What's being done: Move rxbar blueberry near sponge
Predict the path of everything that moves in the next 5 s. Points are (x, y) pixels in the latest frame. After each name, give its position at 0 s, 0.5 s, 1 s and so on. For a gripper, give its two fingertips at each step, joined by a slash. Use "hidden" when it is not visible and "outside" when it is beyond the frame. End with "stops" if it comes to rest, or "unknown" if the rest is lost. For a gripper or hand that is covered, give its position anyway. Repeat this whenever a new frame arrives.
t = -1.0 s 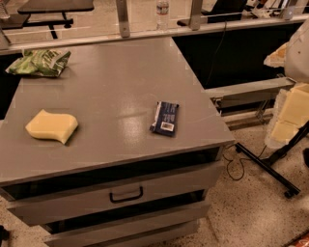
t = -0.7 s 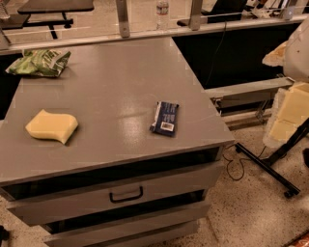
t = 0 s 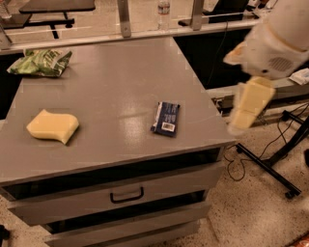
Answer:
dark blue rxbar blueberry: (165, 119) (165, 119) (165, 119) (165, 118) (165, 117) (163, 114) (157, 109) (136, 100) (110, 99) (102, 108) (95, 117)
robot gripper with yellow fingers: (235, 132)/(224, 60) (189, 123)/(180, 65) (175, 125)/(168, 73) (169, 128)/(164, 84) (167, 127)/(163, 94) (163, 125)/(161, 99) (157, 118)/(154, 94) (136, 109)/(133, 84) (112, 110)/(107, 84) (104, 118)/(98, 93) (96, 126)/(90, 102)

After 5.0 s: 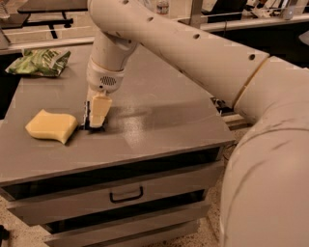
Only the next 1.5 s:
robot gripper with yellow fingers: (96, 126)/(90, 102) (109, 122)/(101, 89) (122, 119)/(112, 76) (130, 116)/(120, 67)

